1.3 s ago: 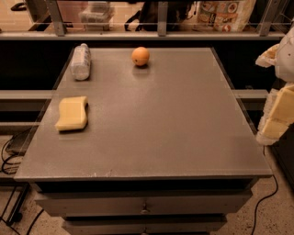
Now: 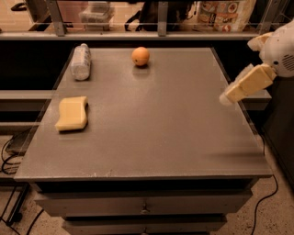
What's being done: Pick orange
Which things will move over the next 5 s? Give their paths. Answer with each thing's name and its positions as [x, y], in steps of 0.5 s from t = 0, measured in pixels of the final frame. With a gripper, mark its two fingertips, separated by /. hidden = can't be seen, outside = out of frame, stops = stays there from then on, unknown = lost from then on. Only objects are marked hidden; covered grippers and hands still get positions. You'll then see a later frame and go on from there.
robot gripper: [223, 100]/[249, 44] [213, 91]/[240, 40] [193, 87]/[220, 42] [171, 84]/[197, 44] [152, 80]/[179, 44] [139, 77]/[166, 44] [133, 76]/[161, 45] [126, 74]/[156, 44] [123, 71]/[153, 44] [121, 68]/[149, 46] [126, 61]/[141, 48]

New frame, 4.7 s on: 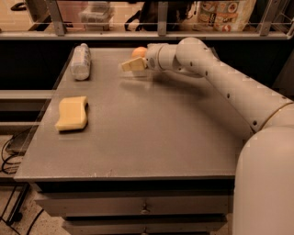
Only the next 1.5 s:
orange: [141, 56] [139, 56] [141, 42] [143, 30]
robot gripper: [121, 67]/[148, 46] [128, 59]/[141, 48] [130, 47]/[143, 33] [131, 37]/[145, 20]

